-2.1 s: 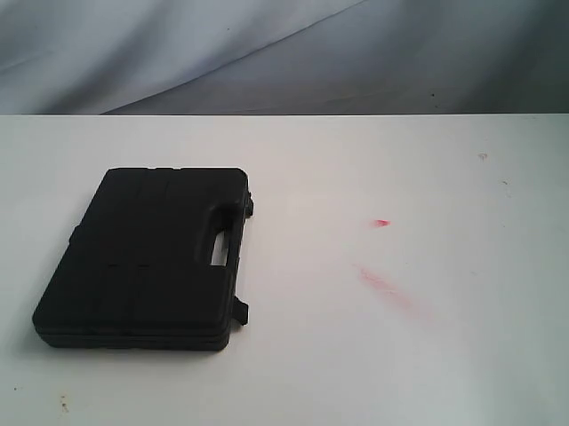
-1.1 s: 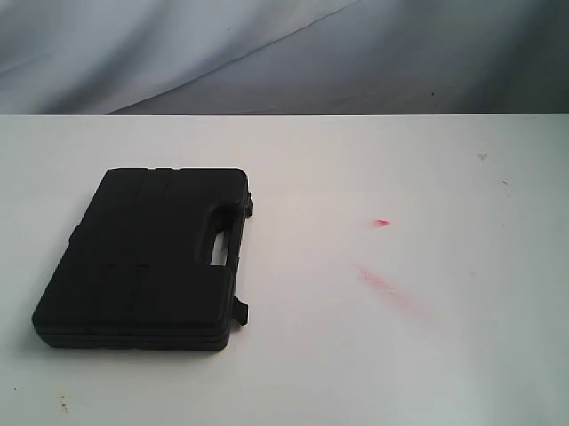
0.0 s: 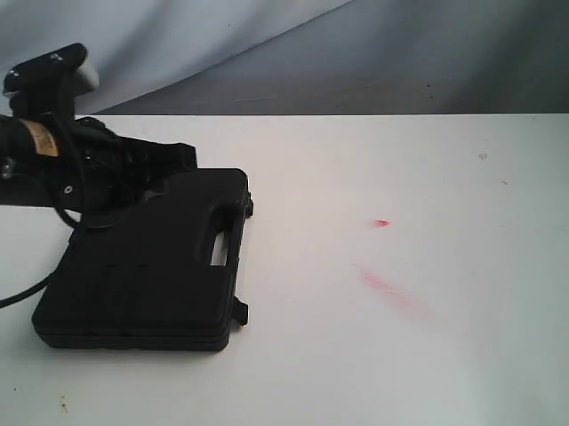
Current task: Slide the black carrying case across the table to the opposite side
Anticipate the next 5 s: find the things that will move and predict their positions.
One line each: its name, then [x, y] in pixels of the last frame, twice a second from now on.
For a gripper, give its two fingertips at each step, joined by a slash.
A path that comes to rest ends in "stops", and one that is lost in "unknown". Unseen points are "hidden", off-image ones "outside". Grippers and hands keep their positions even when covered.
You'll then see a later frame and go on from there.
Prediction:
robot's left gripper: [170, 188]/[170, 188] [200, 184]/[200, 184] [230, 169]/[230, 169] [244, 178]/[244, 178] [251, 171]/[251, 171] [231, 176]/[263, 176] [234, 211]/[268, 212] [232, 231]/[264, 234] [230, 244]/[262, 247] [238, 245]/[249, 246] [246, 247]/[256, 248]

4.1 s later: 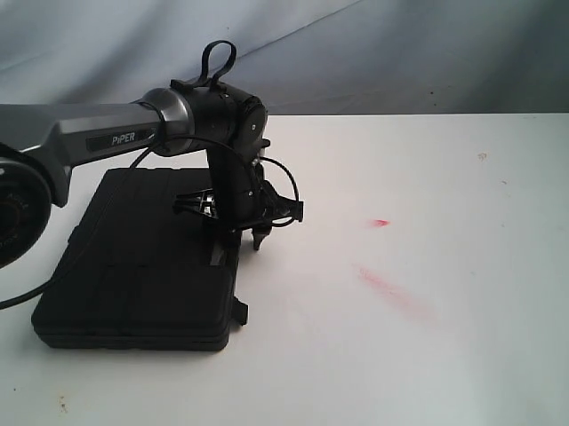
black carrying case: [145, 257] [150, 257] [155, 256] [179, 256] [223, 250] [245, 247] stops
robot's left gripper: [231, 244]/[262, 247] [238, 245]/[249, 246] [248, 247]/[259, 247] [271, 244]/[282, 244] [309, 241]/[320, 240] [332, 239]/[343, 237] [333, 239]/[344, 238] [329, 239]/[366, 234] [325, 233]/[362, 230] [320, 191]/[360, 192] [314, 189]/[357, 199]

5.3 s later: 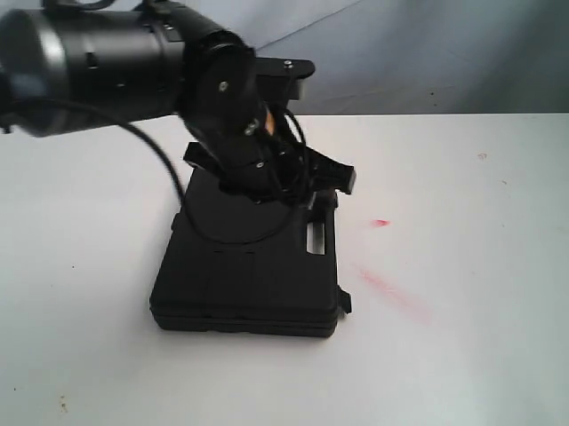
robot's left gripper: [273, 195]/[318, 204] [143, 194]/[164, 194] [4, 211]/[4, 211] outside outside outside outside outside outside outside outside

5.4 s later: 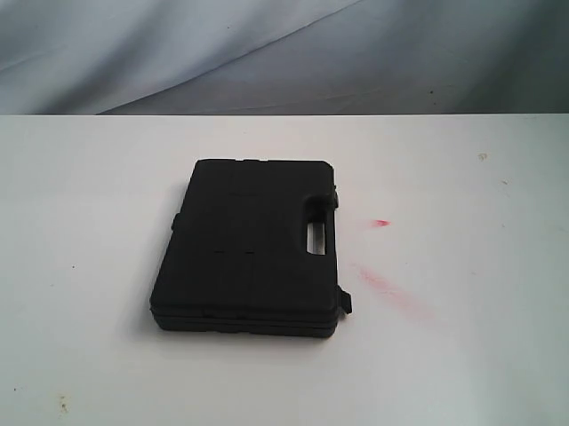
robot's right gripper: outside outside outside outside outside outside [525, 176]/[525, 176] [431, 160]/[431, 160] [368, 164]/[368, 164] [328, 198]/[328, 198] [322, 209]/[337, 209]

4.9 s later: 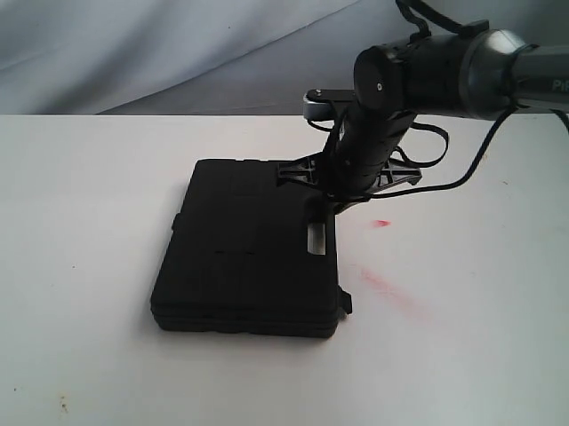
black carrying case: [250, 247] [250, 247] [250, 247] [252, 248] [256, 251] [282, 251] [324, 248] [358, 245] [389, 241] [408, 240] [421, 239]
robot's right gripper: [326, 208]/[331, 208] [315, 210]/[343, 210] [315, 237]/[342, 235] [315, 245]/[340, 244] [320, 244]/[331, 243] [336, 243]/[348, 243] [385, 243]/[396, 244] [425, 241]/[436, 242] [448, 239]/[459, 239] [467, 240]/[478, 240] [478, 239]/[489, 240]

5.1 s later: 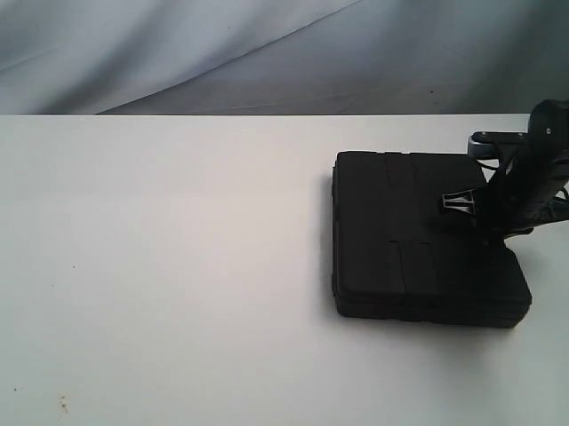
robot's right gripper: [479, 239]/[490, 240] [478, 240]/[493, 240] [475, 240]/[502, 241] [487, 209]/[516, 210] [517, 176]/[542, 178] [567, 178]/outside outside outside outside outside outside

